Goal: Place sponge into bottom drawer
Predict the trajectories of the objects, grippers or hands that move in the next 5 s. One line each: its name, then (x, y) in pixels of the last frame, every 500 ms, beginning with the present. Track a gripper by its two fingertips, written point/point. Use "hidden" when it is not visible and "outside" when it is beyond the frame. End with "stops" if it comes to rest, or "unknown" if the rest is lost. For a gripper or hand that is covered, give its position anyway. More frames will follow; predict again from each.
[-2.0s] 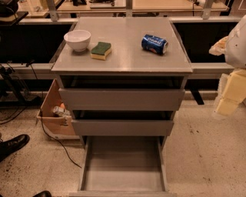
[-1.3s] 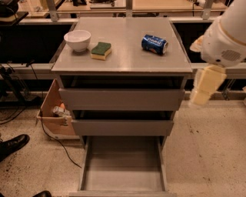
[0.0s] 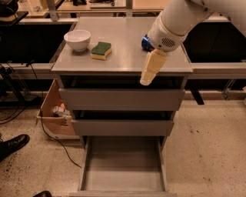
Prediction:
green and yellow sponge: (101, 51) (101, 51) (101, 51) (101, 51) (101, 51) (101, 51) (101, 51) (101, 51) (105, 50) (112, 54) (122, 63)
robot gripper with yellow fingers: (145, 83)/(149, 37) (127, 77)/(136, 37) (114, 71)/(126, 37) (103, 64)/(118, 37) (97, 60)/(113, 36) (93, 57)/(109, 37) (90, 55)/(106, 38) (91, 55)/(101, 42) (96, 53)/(104, 42) (103, 59)/(111, 45) (113, 69)/(121, 54)

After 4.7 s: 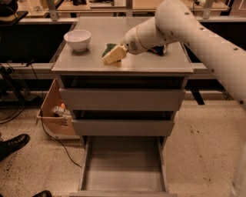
green and yellow sponge: (114, 55) (126, 67) (131, 77) (132, 91) (134, 116) (132, 125) (130, 134) (128, 147) (126, 157) (125, 161) (123, 161)
robot gripper with yellow fingers: (105, 60)/(113, 46) (117, 74)/(125, 58) (122, 84)/(129, 67) (124, 99)/(130, 81) (125, 124)/(130, 105) (124, 134)/(128, 115) (123, 143)/(127, 124) (121, 155)/(125, 137) (120, 165)/(123, 147) (119, 169)/(122, 151) (117, 169)/(120, 152)

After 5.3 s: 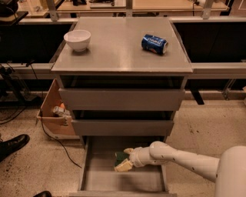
green and yellow sponge: (122, 161) (121, 164) (120, 166) (120, 167) (120, 168) (119, 169) (119, 169) (118, 170) stops
robot gripper with yellow fingers: (116, 169)/(120, 152) (115, 171)/(118, 155) (115, 172)/(119, 157) (116, 174)/(119, 159) (115, 175)/(119, 160) (115, 176)/(119, 161) (115, 176)/(119, 161) (115, 179)/(123, 158) (115, 182)/(126, 156) (120, 180)/(132, 154) (130, 177)/(145, 151)

